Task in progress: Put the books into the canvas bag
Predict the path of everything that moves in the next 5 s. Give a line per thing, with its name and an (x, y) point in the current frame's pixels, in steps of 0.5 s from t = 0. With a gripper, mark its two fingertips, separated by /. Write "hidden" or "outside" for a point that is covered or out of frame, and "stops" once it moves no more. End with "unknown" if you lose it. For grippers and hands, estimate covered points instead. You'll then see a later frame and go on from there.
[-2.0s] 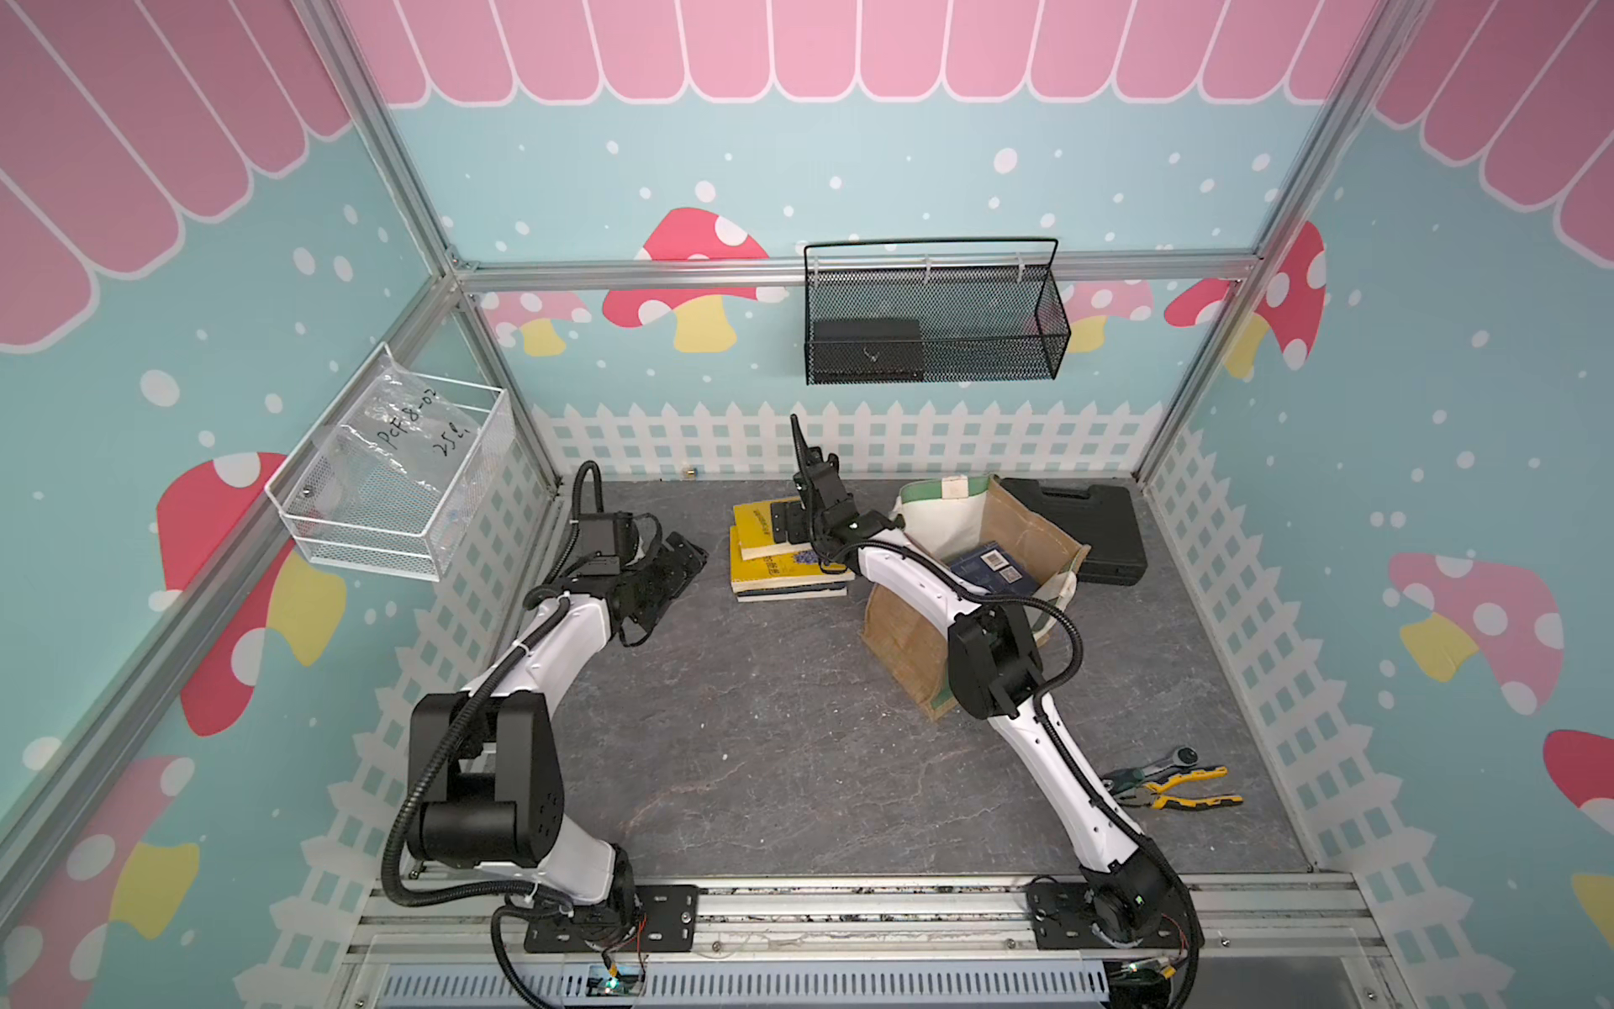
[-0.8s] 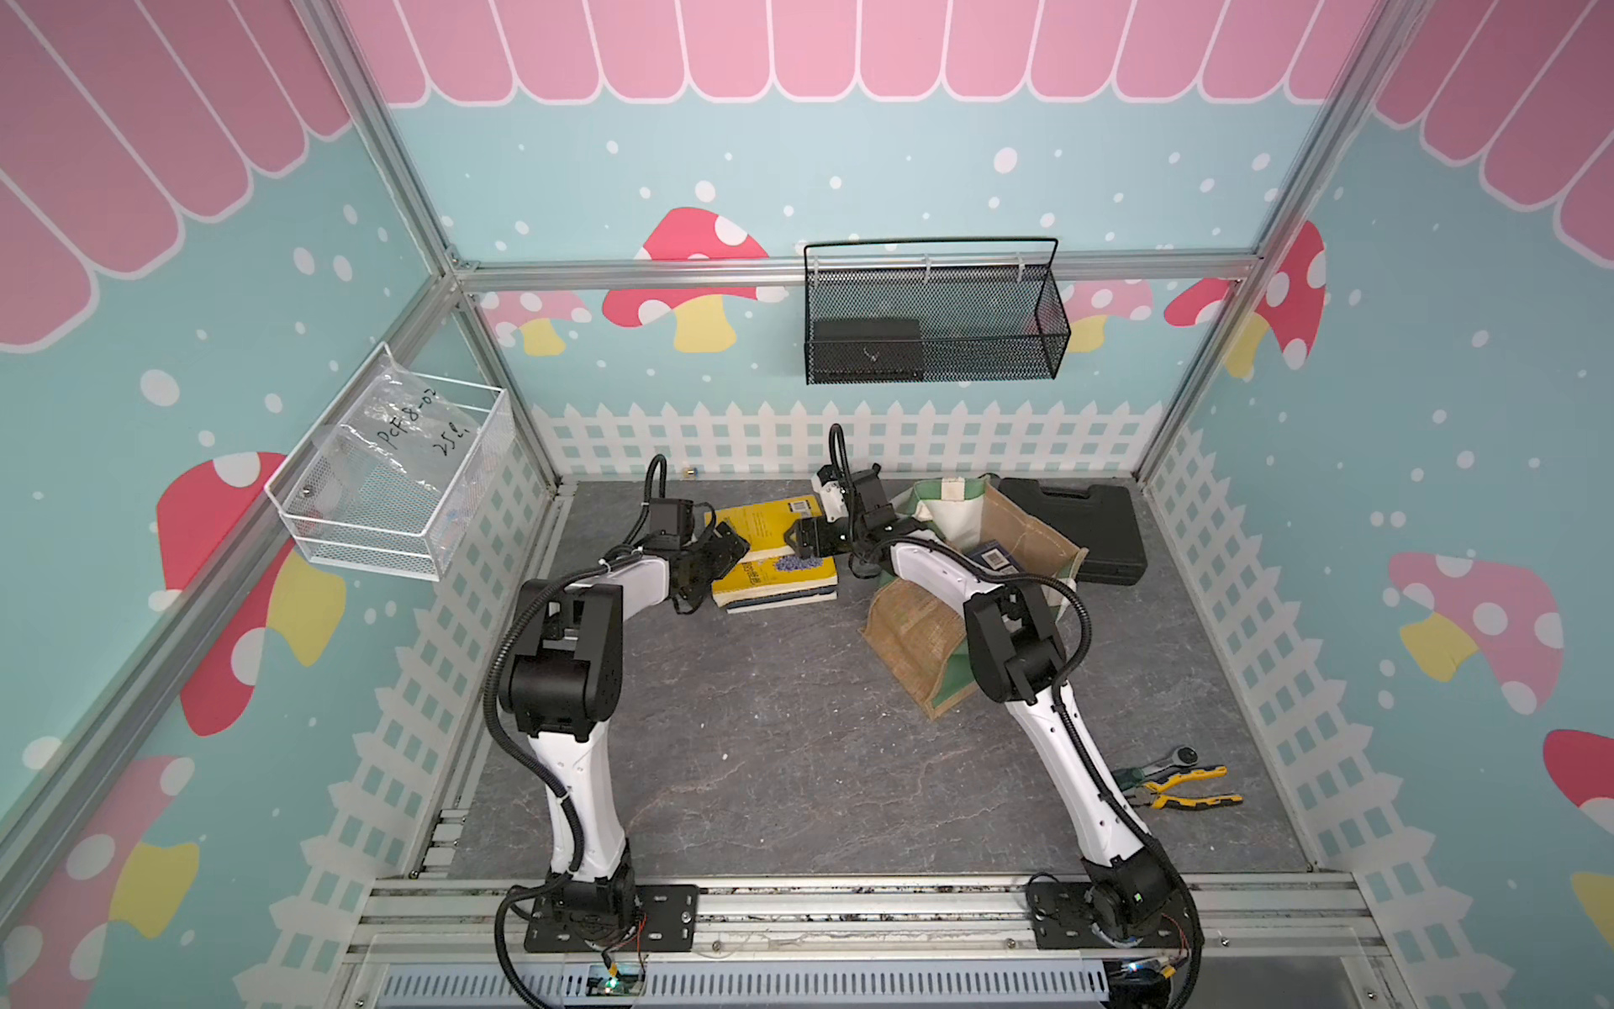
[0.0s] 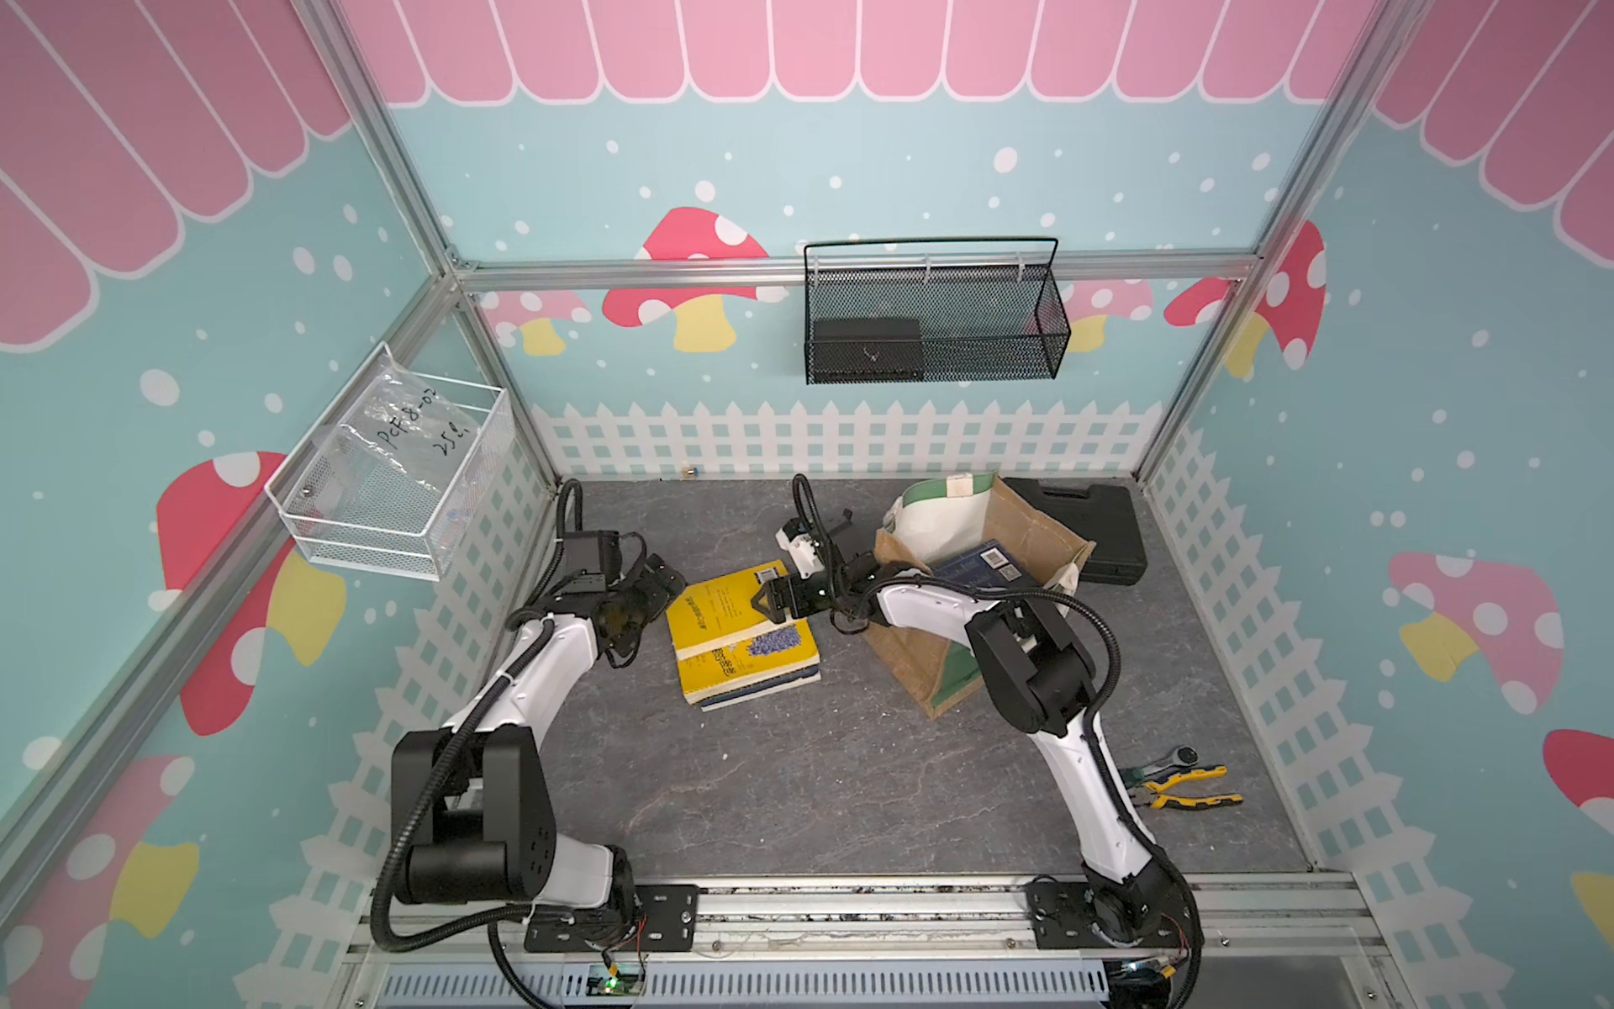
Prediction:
yellow book with barcode: (729, 605) (723, 603) (719, 600) (721, 588) (717, 569) (721, 548) (722, 525) (714, 501) (742, 470) (898, 485) (986, 523)
robot's left gripper: (642, 623)/(681, 578) (658, 639)/(695, 596) (661, 629)/(688, 594) (662, 594)/(672, 581) (668, 555)/(671, 552) (660, 513)/(664, 511) (677, 518)/(680, 518) (654, 507)/(663, 507) (640, 506)/(678, 498) (744, 527)/(797, 530) (828, 537)/(883, 544)
robot's right gripper: (754, 601)/(794, 589) (741, 590)/(779, 579) (740, 593)/(774, 581) (744, 593)/(776, 581) (741, 598)/(768, 582) (762, 577)/(774, 558) (793, 552)/(783, 528) (787, 535)/(784, 531) (791, 473)/(793, 467) (964, 479)/(975, 475) (1010, 532)/(1022, 527)

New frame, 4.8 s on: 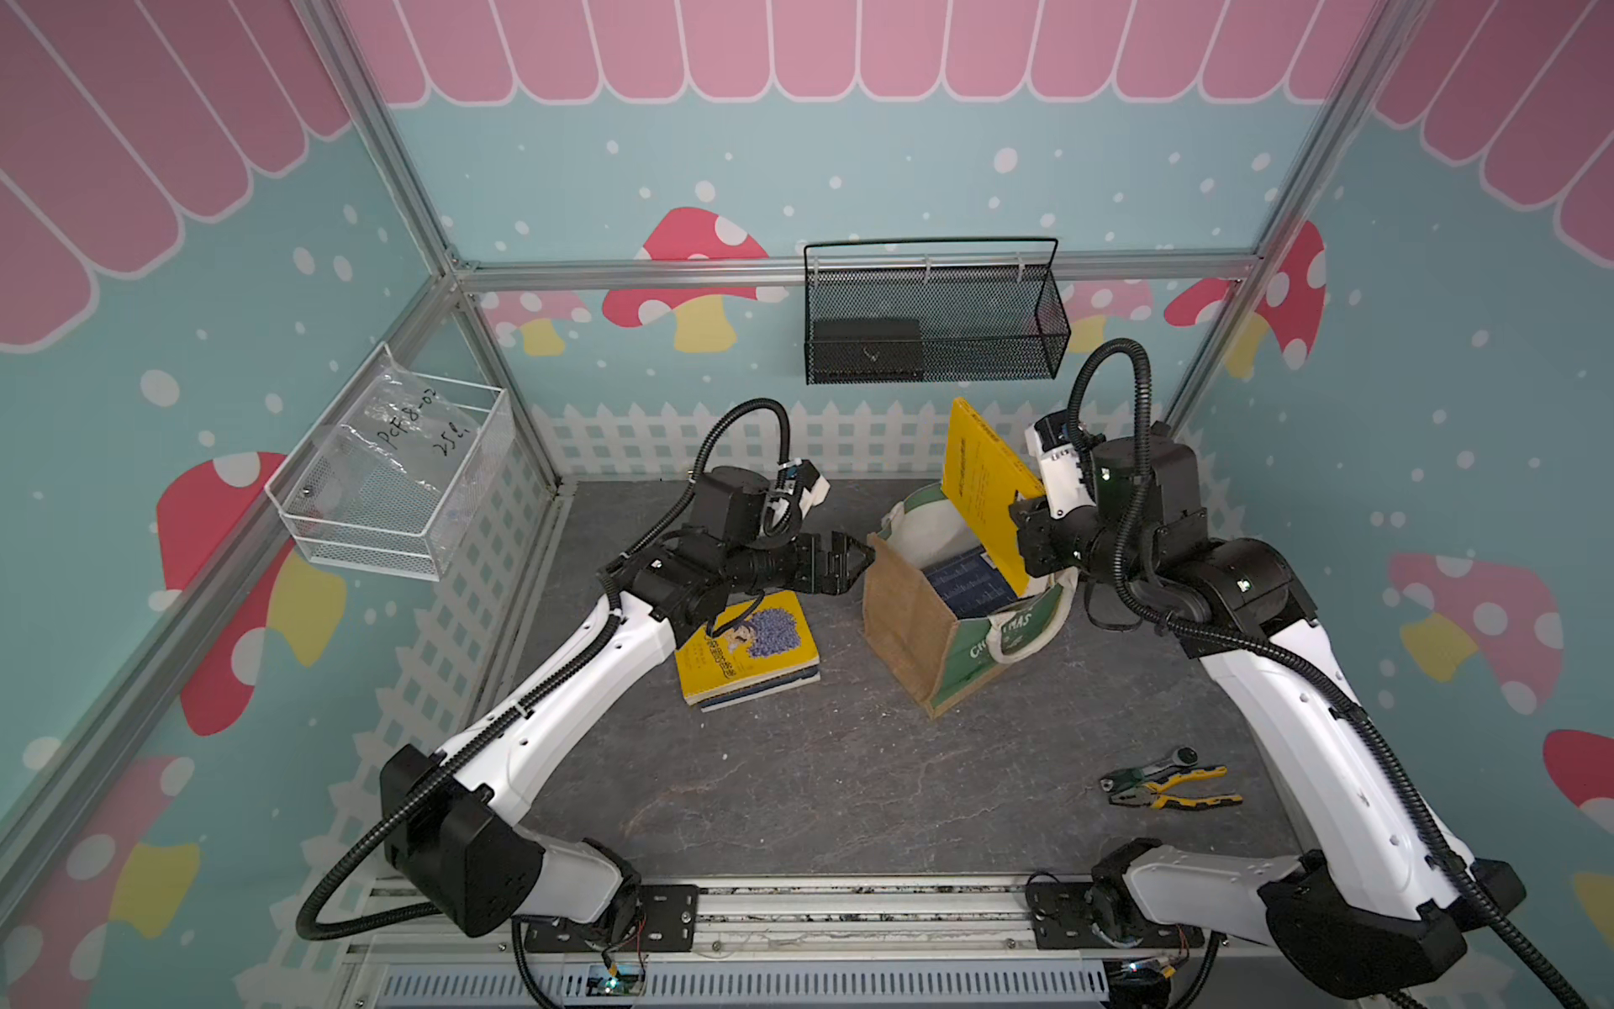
yellow book with barcode: (991, 494) (978, 565) (950, 558) (943, 539) (956, 497) (925, 514) (893, 513) (873, 466) (872, 463) (895, 468) (961, 478)
robot's left gripper: (817, 547)/(871, 555) (830, 528)/(885, 536) (833, 524)/(888, 534) (829, 527)/(883, 536) (858, 477)/(903, 500) (840, 474)/(858, 509) (832, 492)/(835, 495) (800, 453)/(801, 456) (800, 464)/(800, 466) (799, 470)/(800, 472) (756, 477)/(785, 483)
robot's right gripper: (1013, 509)/(1025, 505) (996, 562)/(1006, 556) (943, 548)/(952, 542) (956, 529)/(964, 524) (986, 503)/(994, 497) (956, 526)/(958, 517) (941, 554)/(950, 515) (937, 537)/(942, 506) (942, 520)/(944, 479) (946, 482)/(947, 476) (1061, 478)/(1064, 477)

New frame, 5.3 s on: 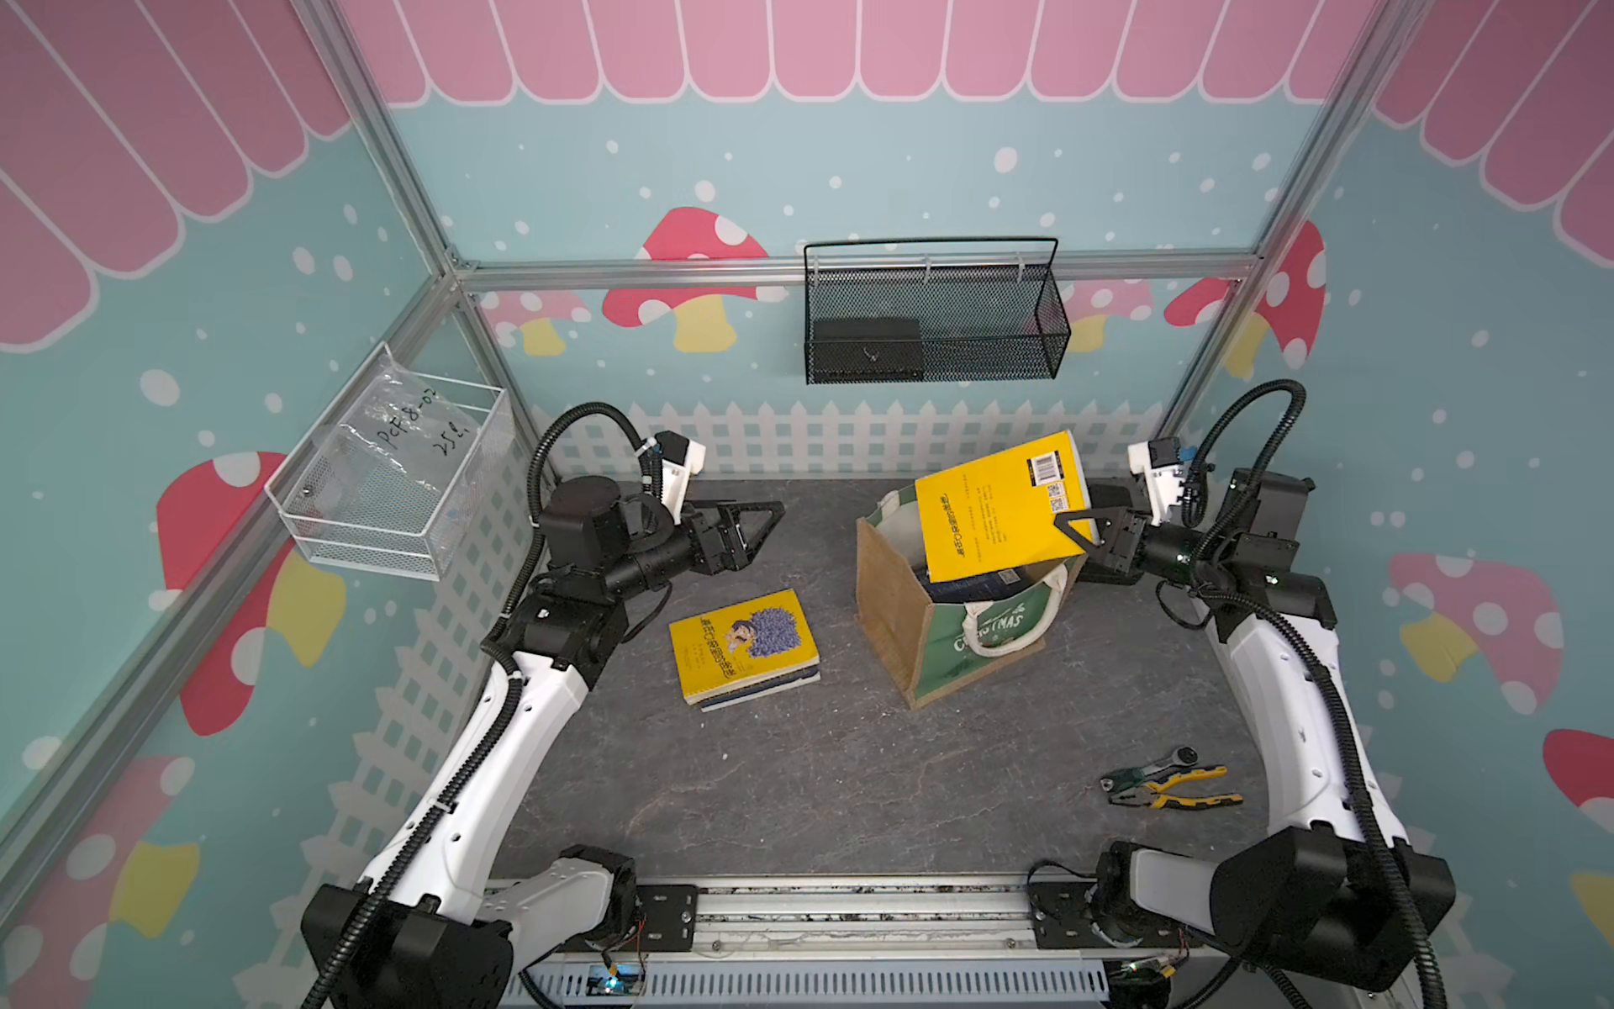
yellow book with barcode: (1004, 507) (972, 551) (970, 566) stops
yellow book with cartoon figure: (744, 643) (744, 643) (744, 643) (744, 643) (744, 643) (744, 643) (739, 640) (733, 637) (726, 633) (728, 599) (749, 543)
robot's left gripper: (738, 506)/(781, 509) (733, 519)/(778, 520) (697, 548)/(751, 534) (671, 601)/(725, 572) (647, 671)/(694, 629) (661, 676)/(699, 635) (684, 665)/(716, 628) (691, 664)/(711, 638) (681, 637)/(685, 633) (675, 593)/(679, 589) (687, 539)/(690, 538)
robot's right gripper: (1058, 518)/(1063, 518) (998, 564)/(1003, 564) (994, 553)/(1019, 551) (950, 493)/(1006, 467) (764, 605)/(804, 566) (757, 645)/(802, 617) (764, 639)/(809, 616) (766, 643)/(799, 625) (759, 641)/(789, 623) (774, 601)/(807, 571) (809, 570)/(834, 538)

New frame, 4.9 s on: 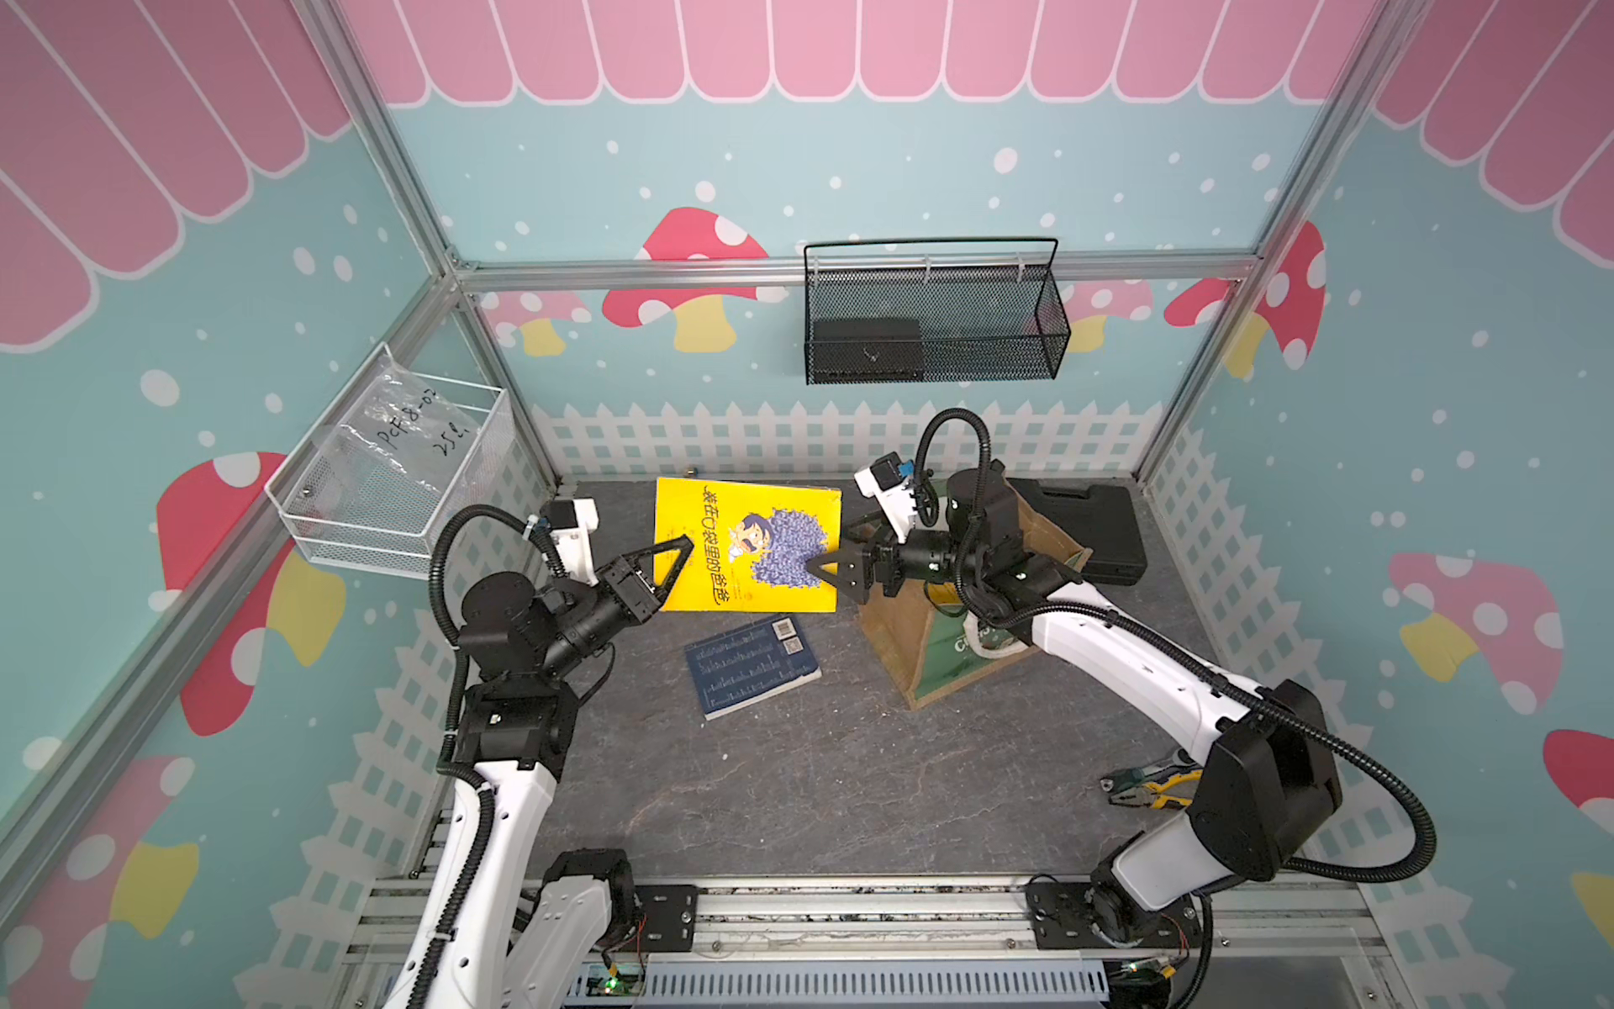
yellow book with cartoon figure: (746, 545) (757, 535) (883, 477) (991, 510) (971, 542) (966, 542) (965, 545) (970, 547) (973, 550) (976, 559) (971, 569)
robot's left gripper: (685, 544)/(688, 543) (690, 535)/(693, 534) (689, 543)/(708, 540) (703, 543)/(727, 540) (714, 547)/(743, 545) (726, 549)/(761, 550) (733, 544)/(768, 542) (732, 543)/(767, 540) (730, 544)/(767, 538) stops
robot's right gripper: (809, 564)/(836, 531) (822, 557)/(823, 547) (939, 498)/(941, 496) (1038, 530)/(1043, 530) (1007, 555)/(1013, 554) (998, 535)/(1005, 534) (998, 563)/(1005, 560) (989, 525)/(1035, 513) (978, 493)/(1032, 475) (926, 519)/(978, 492) (924, 532)/(979, 503)

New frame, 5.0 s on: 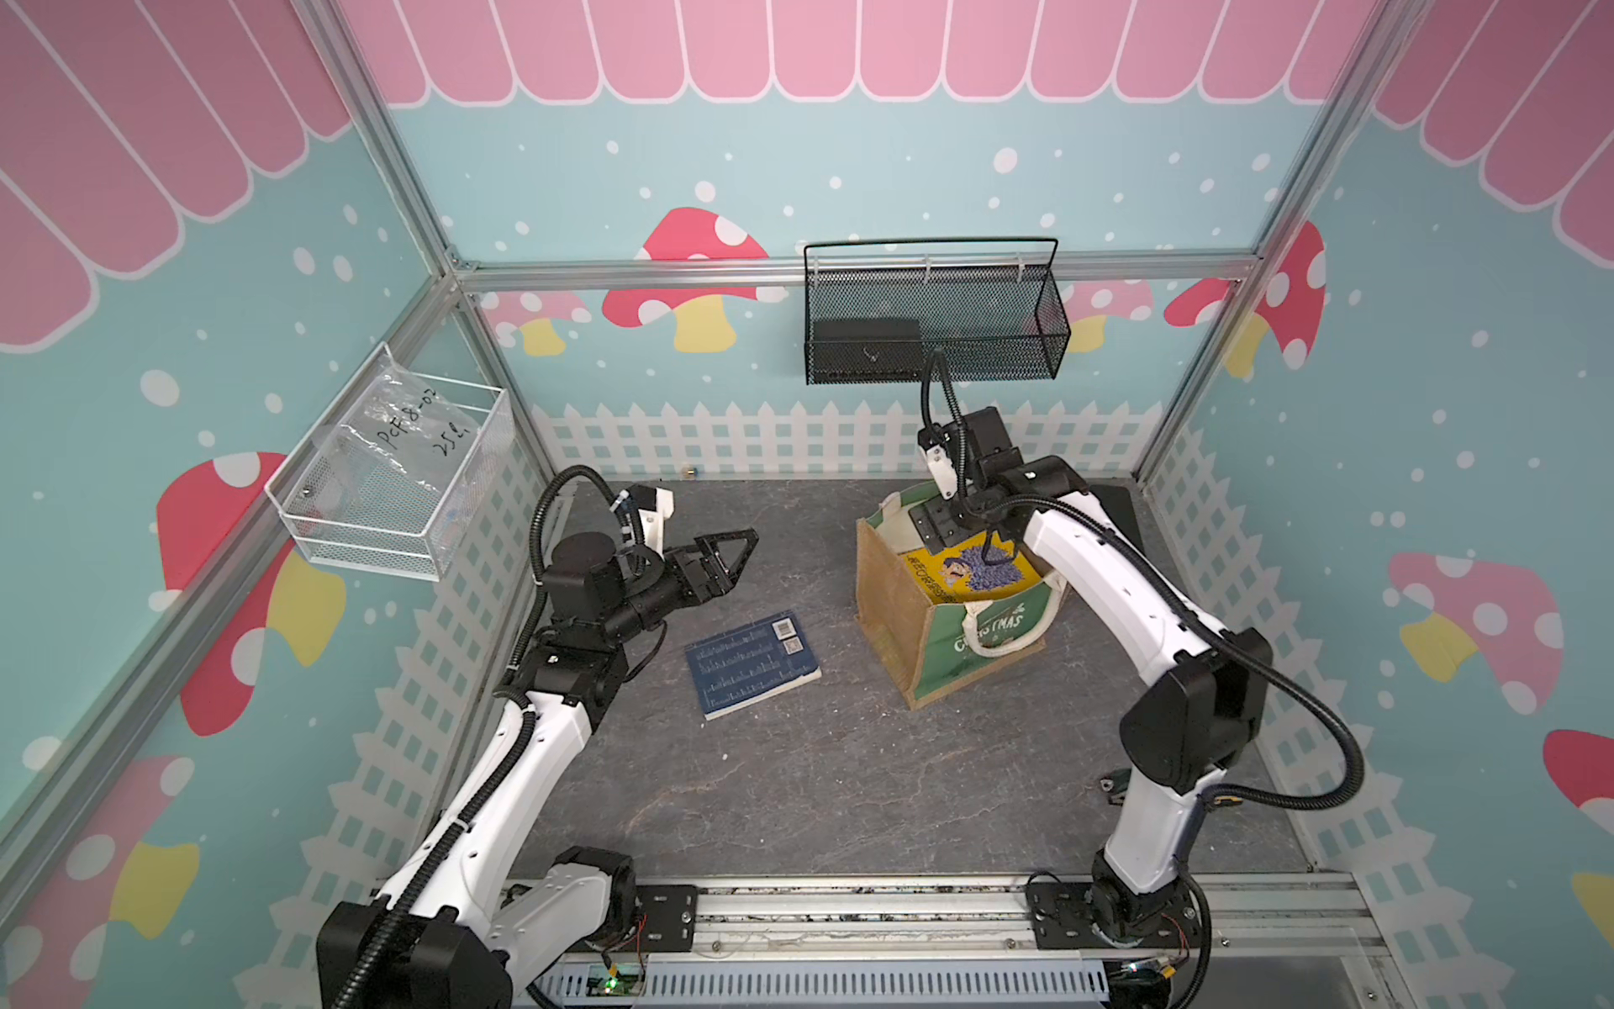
dark blue book: (751, 663) (751, 663) (751, 663) (748, 667) (742, 673) (736, 668) (730, 650) (727, 616) (745, 580) (790, 538) (927, 484)
robot's left gripper: (716, 547)/(754, 536) (657, 621)/(697, 582) (625, 689)/(664, 637) (646, 699)/(685, 650) (681, 698)/(720, 654) (688, 694)/(714, 662) (697, 665)/(698, 663) (688, 602)/(690, 601) (697, 563)/(699, 563) (699, 541)/(716, 535) (696, 537)/(723, 530)
robot's right gripper: (922, 527)/(978, 497) (794, 568)/(838, 523) (739, 654)/(781, 619) (763, 656)/(808, 629) (746, 650)/(785, 626) (756, 662)/(785, 642) (755, 667)/(783, 646) (766, 590)/(795, 556) (803, 587)/(826, 556) (825, 556)/(826, 553) (968, 496)/(972, 495)

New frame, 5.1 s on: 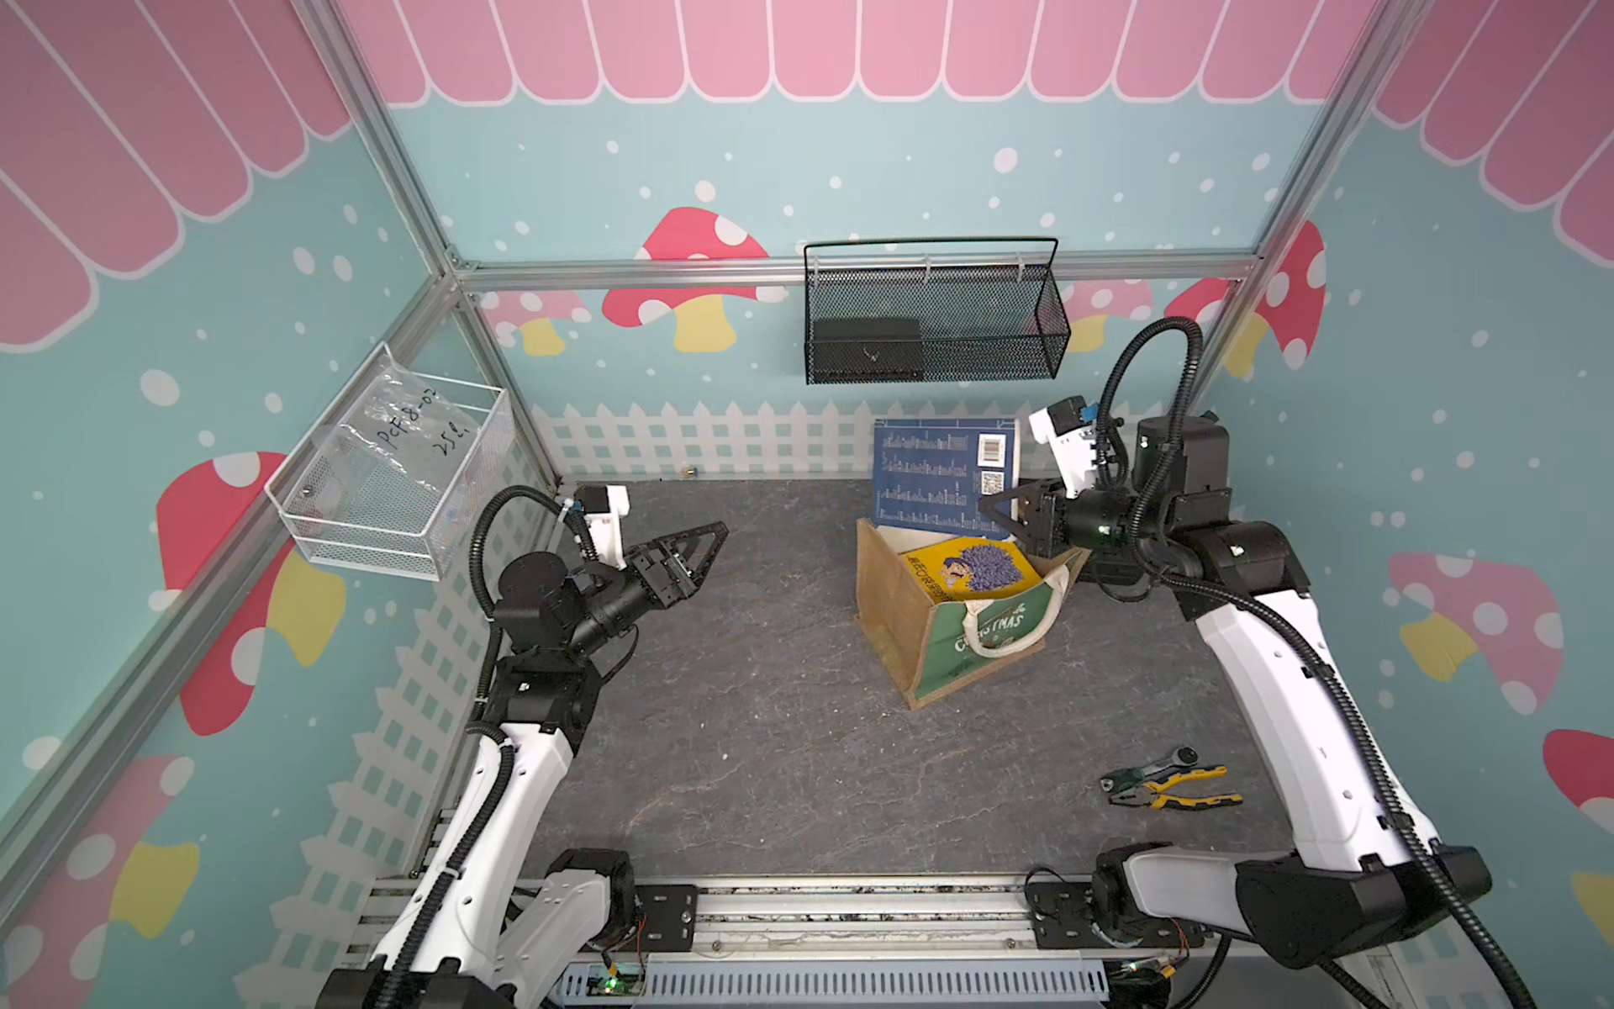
yellow book with cartoon figure: (971, 570) hidden hidden hidden hidden hidden (847, 570) stops
dark blue book: (946, 477) (956, 550) (944, 557) (955, 553) (958, 552) (958, 554) (891, 553) (857, 552) stops
green and tan canvas bag: (963, 590) (963, 590) (959, 592) (960, 591) (961, 590) (961, 590) (889, 589) (852, 588) stops
robot's left gripper: (698, 537)/(724, 529) (716, 546)/(748, 536) (728, 548)/(763, 537) (746, 554)/(781, 544) (768, 547)/(805, 538) (759, 558)/(801, 544) (672, 571)/(706, 532) (607, 604)/(660, 568) (579, 644)/(642, 620) (578, 631)/(642, 608) (601, 603)/(663, 588)
robot's right gripper: (984, 504)/(989, 502) (1010, 579)/(1016, 577) (967, 576)/(972, 574) (1010, 564)/(1043, 554) (1085, 503)/(1150, 494) (1064, 562)/(1121, 563) (957, 604)/(1010, 594) (1015, 605)/(1076, 599) (1042, 607)/(1109, 607) stops

